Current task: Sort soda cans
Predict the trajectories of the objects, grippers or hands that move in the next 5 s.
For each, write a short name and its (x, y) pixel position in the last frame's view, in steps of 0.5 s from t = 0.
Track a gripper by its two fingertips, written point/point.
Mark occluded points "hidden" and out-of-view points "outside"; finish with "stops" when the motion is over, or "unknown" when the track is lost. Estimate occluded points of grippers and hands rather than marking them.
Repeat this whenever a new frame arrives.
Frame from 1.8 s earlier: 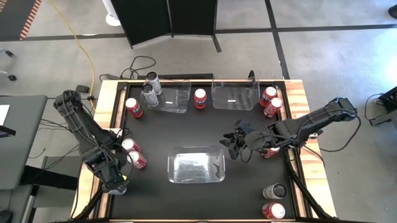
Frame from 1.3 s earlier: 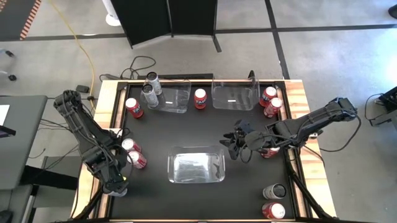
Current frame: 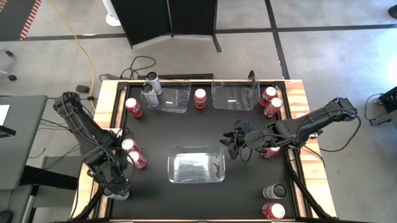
slim silver can: (118, 191) (137, 179) (147, 151) (155, 129) (156, 130) (158, 131) (159, 133) (160, 133) (160, 134) (160, 134) (162, 131)
robot's left gripper: (107, 189)/(116, 195) (125, 175)/(133, 180) (136, 138)/(145, 142) (151, 129)/(158, 136) (155, 129)/(162, 138) (160, 119)/(167, 131) (151, 112)/(162, 121) (157, 123)/(165, 133) (156, 124)/(163, 135) (158, 126)/(165, 137) (160, 126)/(166, 134)
robot's right gripper: (219, 141)/(224, 135) (220, 143)/(223, 136) (219, 144)/(223, 138) (219, 148)/(223, 141) (220, 149)/(223, 143) (200, 146)/(203, 136) (202, 141)/(205, 131) (207, 141)/(209, 130) (208, 144)/(210, 134) (209, 147)/(210, 137) (209, 150)/(211, 140)

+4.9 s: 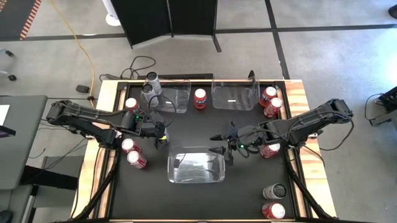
slim silver can: (161, 133) (169, 123) (166, 93) (165, 91) (165, 89) stops
robot's left gripper: (159, 126)/(165, 134) (165, 112)/(172, 120) (161, 81)/(169, 87) (163, 78)/(171, 85) (163, 78)/(171, 83) (163, 79)/(172, 85) (161, 74)/(172, 81) (168, 68)/(178, 75) (182, 75)/(190, 86) (190, 80)/(197, 91) (198, 92)/(204, 103)
robot's right gripper: (209, 150)/(210, 139) (210, 153)/(212, 143) (210, 149)/(212, 139) (209, 129)/(214, 122) (209, 123)/(215, 116) (209, 124)/(214, 117) (213, 120)/(219, 114) (242, 103)/(252, 102) (252, 144)/(260, 142) (266, 172)/(276, 169) (275, 185)/(285, 180)

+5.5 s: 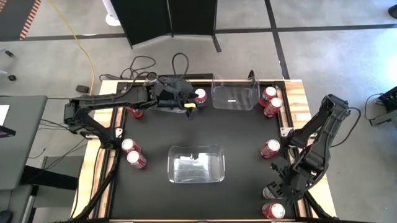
slim silver can: (274, 191) (274, 192) (274, 193) (274, 193) (274, 193) (274, 192) (261, 168) (233, 139) (206, 116) (189, 118) (188, 120)
robot's left gripper: (200, 96)/(206, 106) (201, 99)/(207, 110) (202, 104)/(208, 114) (201, 106)/(207, 117) (201, 107)/(207, 118) (202, 106)/(207, 118) (205, 117)/(207, 130) (208, 125)/(208, 141) (197, 110)/(203, 126) (178, 111)/(185, 126) (177, 108)/(186, 121)
robot's right gripper: (275, 194)/(289, 184) (269, 194)/(283, 184) (271, 194)/(282, 186) (271, 198)/(283, 189) (273, 198)/(283, 189) (274, 195)/(284, 187) (263, 171)/(272, 161) (234, 136)/(241, 126) (206, 118)/(214, 109) (198, 131)/(203, 121) (195, 130)/(200, 119)

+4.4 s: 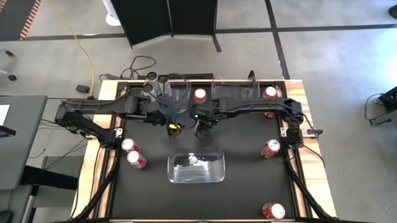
slim silver can: (189, 118) (187, 119) (191, 123) (180, 129) (177, 129) (178, 128) (184, 124) (191, 121) (191, 123) (190, 121) (188, 118)
robot's left gripper: (178, 111)/(185, 126) (178, 109)/(186, 123) (181, 106)/(189, 120) (175, 115)/(184, 128) (165, 125)/(170, 138) (166, 125)/(169, 135) (173, 119)/(175, 129) (181, 111)/(181, 123) (183, 114)/(183, 125) (185, 113)/(185, 125) (177, 100)/(182, 117)
robot's right gripper: (199, 129)/(204, 119) (195, 130)/(200, 120) (195, 128)/(201, 114) (220, 118)/(228, 104) (231, 118)/(240, 106) (216, 126)/(223, 113) (200, 136)/(201, 121) (196, 133)/(197, 118) (194, 132)/(195, 117) (192, 132)/(193, 123) (185, 129)/(184, 118)

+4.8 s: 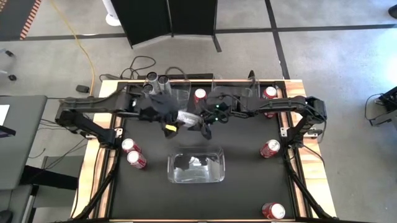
slim silver can: (189, 119) (187, 117) (186, 115) (185, 113) (182, 109) (165, 98) (161, 95) stops
robot's left gripper: (181, 106)/(186, 122) (172, 98)/(179, 113) (176, 104)/(182, 118) (177, 103)/(181, 113) (174, 97)/(179, 106) (159, 85)/(166, 92) (159, 90)/(166, 96) (159, 92)/(166, 98) (156, 87)/(165, 95) (159, 86)/(168, 94) (167, 71)/(176, 80)
robot's right gripper: (188, 130)/(188, 121) (183, 129)/(181, 118) (181, 122)/(180, 111) (181, 122)/(180, 111) (182, 120)/(184, 107) (193, 127)/(198, 117) (193, 127)/(198, 116) (193, 125)/(198, 115) (193, 125)/(198, 115) (193, 123)/(198, 113) (198, 102)/(205, 90)

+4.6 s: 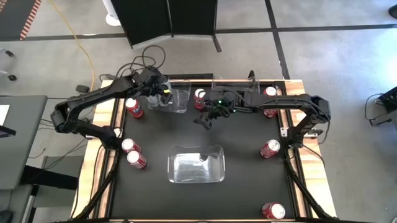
red Fanta can: (200, 99) (200, 99) (200, 99) (200, 99) (200, 100) (199, 100) (208, 93) (218, 85) (224, 81) (222, 86) (221, 88)
robot's left gripper: (161, 84)/(170, 91) (169, 71)/(178, 80) (170, 72)/(178, 83) (168, 73)/(177, 83) (169, 74)/(178, 82) (168, 75)/(178, 82) (169, 75)/(178, 83) (168, 75)/(178, 83) (166, 79)/(176, 86) (160, 85)/(170, 92) (139, 96)/(150, 103)
robot's right gripper: (193, 120)/(200, 110) (198, 97)/(206, 85) (197, 96)/(203, 85) (197, 100)/(202, 88) (198, 101)/(202, 89) (196, 103)/(200, 92) (197, 101)/(200, 93) (206, 80)/(210, 72) (219, 84)/(224, 78) stops

